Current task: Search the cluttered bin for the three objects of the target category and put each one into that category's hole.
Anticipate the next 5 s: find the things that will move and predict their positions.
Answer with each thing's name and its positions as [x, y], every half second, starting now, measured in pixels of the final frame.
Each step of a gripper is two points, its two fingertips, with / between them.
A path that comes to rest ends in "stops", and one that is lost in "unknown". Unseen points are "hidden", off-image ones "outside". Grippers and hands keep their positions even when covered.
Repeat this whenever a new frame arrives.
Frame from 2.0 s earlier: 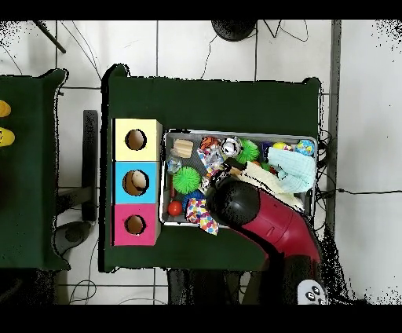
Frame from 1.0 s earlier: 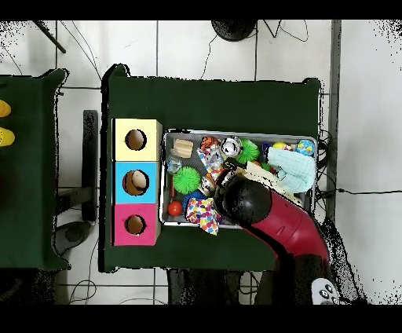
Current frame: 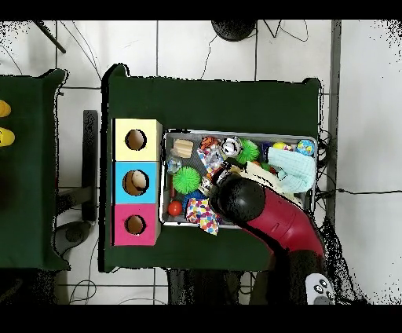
gripper: [230, 177]/[236, 181] [228, 177]/[239, 183] [226, 174]/[237, 181] [221, 165]/[233, 172] [218, 166]/[230, 172] [225, 161]/[237, 166] [237, 149]/[249, 153] [246, 149]/[257, 154] [245, 147]/[256, 152] [238, 148]/[249, 153] [228, 155]/[239, 160]

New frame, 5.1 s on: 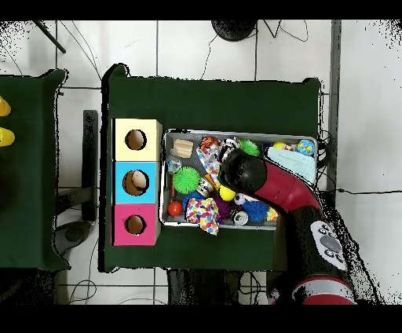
gripper: [230, 152]/[241, 158] [227, 158]/[238, 163] [224, 161]/[235, 166] [217, 164]/[228, 169] [221, 164]/[233, 167] [231, 155]/[243, 158] [240, 152]/[252, 155] [245, 152]/[257, 156] [249, 154]/[261, 157] [246, 157]/[257, 161] [239, 155]/[251, 159]

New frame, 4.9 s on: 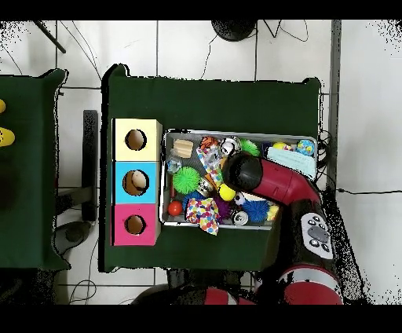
gripper: [241, 156]/[252, 160] [235, 156]/[245, 161] [229, 157]/[239, 162] [224, 157]/[235, 162] [224, 163]/[235, 167] [229, 167]/[240, 171] [233, 166]/[244, 170] [233, 167]/[244, 170] [233, 165]/[244, 169] [230, 163]/[240, 167] [226, 160]/[237, 165]

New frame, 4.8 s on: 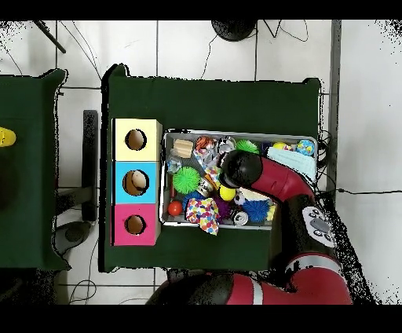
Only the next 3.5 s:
clear plastic block: [210, 157] [209, 157] [201, 160] [198, 162] [197, 163] [196, 163] hidden hidden
gripper: [228, 161]/[238, 165] [227, 161]/[234, 165] [226, 170]/[226, 170] [226, 170]/[226, 170] [224, 171]/[224, 171] [219, 168]/[219, 168] [222, 167]/[222, 167] [220, 175]/[220, 175]

